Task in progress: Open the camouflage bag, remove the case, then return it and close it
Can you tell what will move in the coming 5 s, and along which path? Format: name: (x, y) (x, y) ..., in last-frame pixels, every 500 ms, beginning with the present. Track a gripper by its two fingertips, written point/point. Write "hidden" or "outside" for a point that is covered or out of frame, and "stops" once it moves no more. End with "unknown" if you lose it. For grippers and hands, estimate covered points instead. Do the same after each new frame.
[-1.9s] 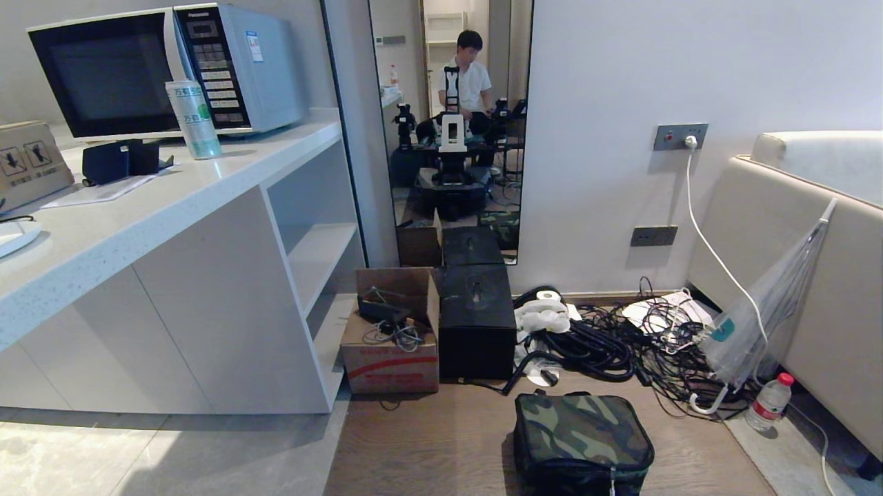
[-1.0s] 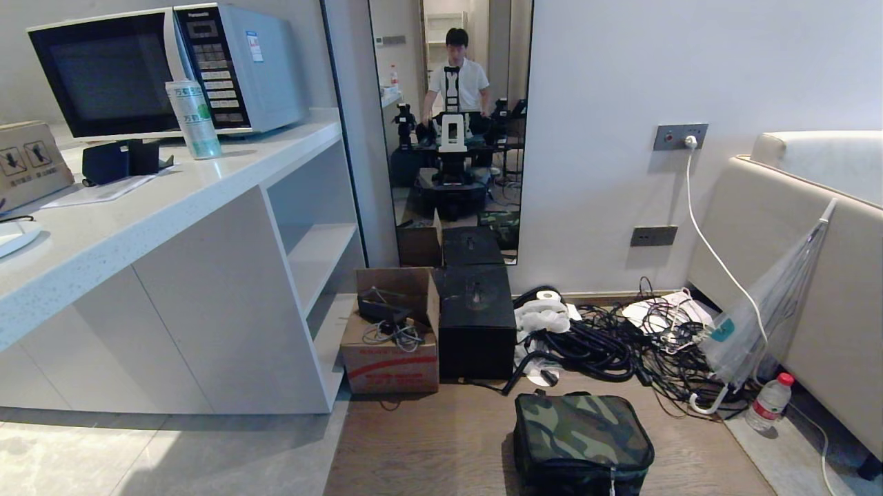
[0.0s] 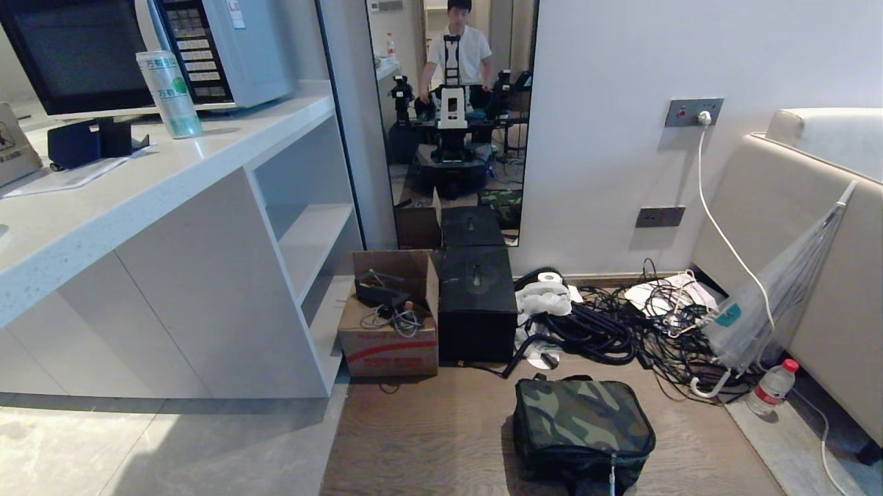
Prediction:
camouflage bag: (582, 435) (584, 415) (586, 395) (589, 373) (595, 353) (601, 334) (608, 316) (619, 300) (630, 286) (636, 281) (636, 279)

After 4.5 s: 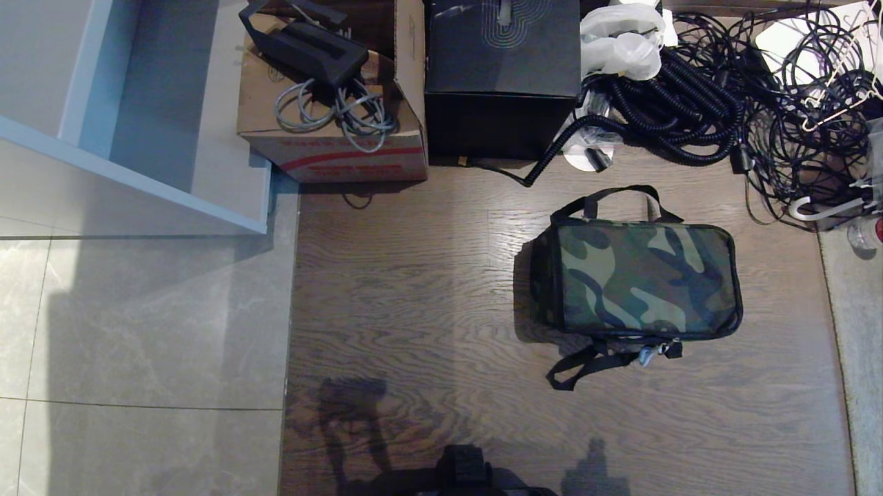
camouflage bag: (636, 281) (636, 278) (635, 276) (634, 270) (633, 257) stops
robot's right gripper: outside outside outside outside outside outside outside (753, 373)/(755, 373) (665, 353)/(675, 353) (638, 342)/(674, 338) (632, 341)/(677, 337)

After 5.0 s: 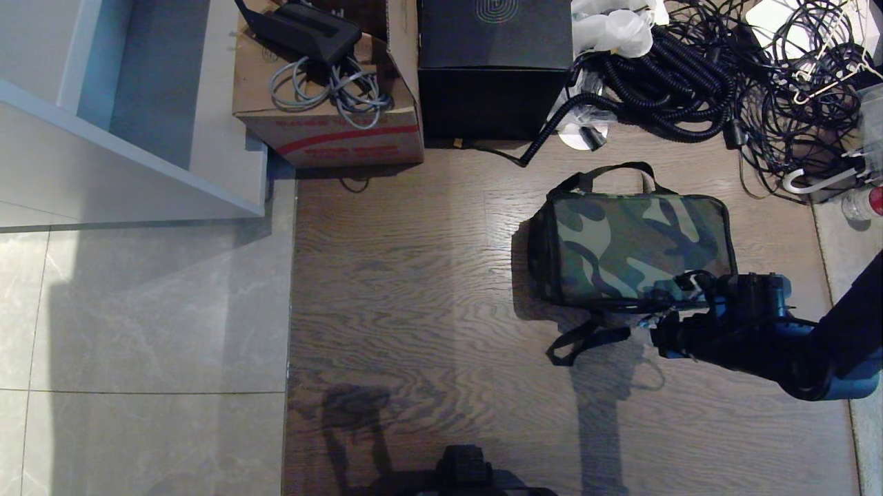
camouflage bag: (632, 252) (632, 252) (632, 252) (632, 252) (635, 253) (637, 254) (640, 258) (635, 264) (615, 274) (608, 283) (613, 297)
robot's right gripper: (632, 341)/(677, 337) (624, 326)/(672, 322) (635, 322)/(658, 321) (655, 328)/(656, 328) (693, 342)/(694, 342) (733, 331)/(735, 331) (751, 346)/(752, 346) (718, 365)/(719, 365) (655, 367)/(655, 367) (675, 401)/(675, 400) (697, 446)/(698, 446)

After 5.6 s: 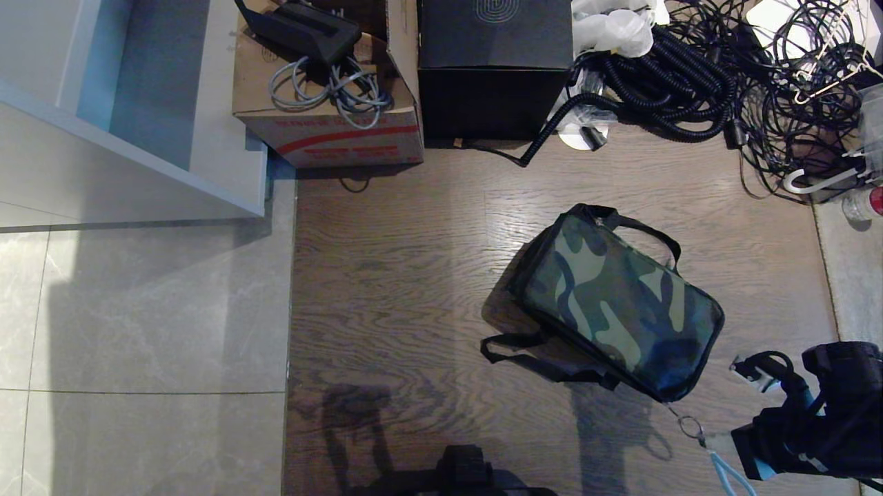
robot's right gripper: (709, 455)/(710, 455) (692, 418)/(693, 418) (710, 384)/(711, 383) (726, 369)/(727, 369) (735, 328)/(736, 328) (736, 295)/(738, 294) (742, 295)/(743, 295) (734, 304)/(759, 301) (740, 330)/(780, 337) (695, 323)/(728, 354) (663, 326)/(695, 358)

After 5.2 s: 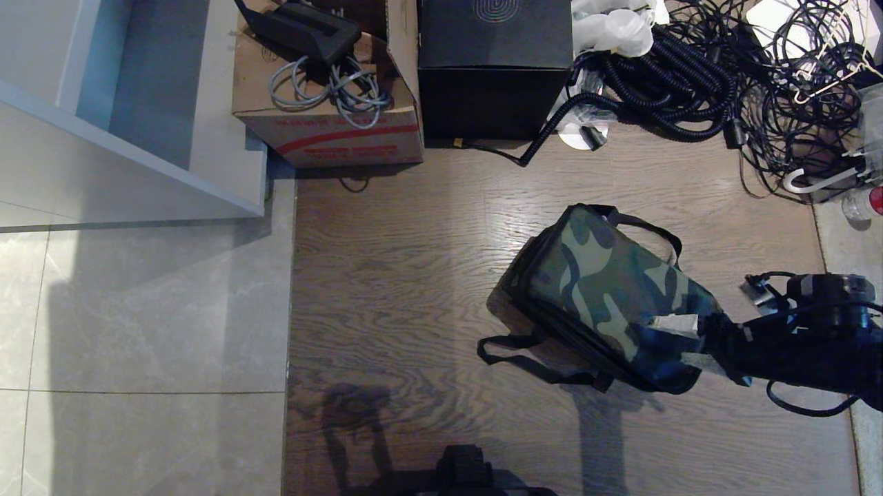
camouflage bag: (613, 299) (613, 299) (613, 299) (613, 299) (612, 298) (611, 295) (608, 290) (610, 291) (616, 286) (621, 277) (619, 274)
robot's right gripper: (652, 332)/(684, 363) (647, 324)/(672, 351) (674, 347)/(675, 347) (687, 366)/(708, 377) (674, 371)/(710, 392) (640, 340)/(675, 369) (654, 331)/(675, 347) (681, 331)/(683, 333) (702, 280)/(717, 298) (746, 196)/(765, 231) (748, 221)/(775, 262)

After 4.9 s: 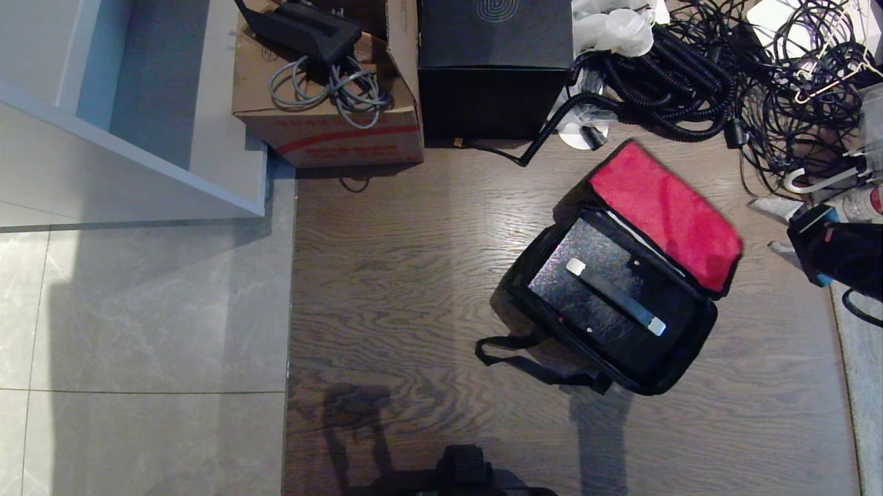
camouflage bag: (621, 273) (616, 279) (611, 285) (608, 288) (608, 288) (608, 288) (608, 288) (608, 288) (606, 285) (589, 262) (572, 235)
black case with handle: (611, 299) (611, 299) (611, 299) (611, 299) (611, 299) (611, 299) (611, 299) (611, 299) (609, 296) (589, 273) (571, 245)
robot's right gripper: (750, 207)/(774, 246) (733, 278)/(767, 308) (722, 362)/(723, 363) (671, 366)/(672, 366) (636, 351)/(637, 351) (632, 330)/(633, 330) (692, 376)/(693, 376) (689, 392)/(689, 392) (660, 381)/(661, 382) (630, 350)/(631, 351) (625, 308)/(625, 308)

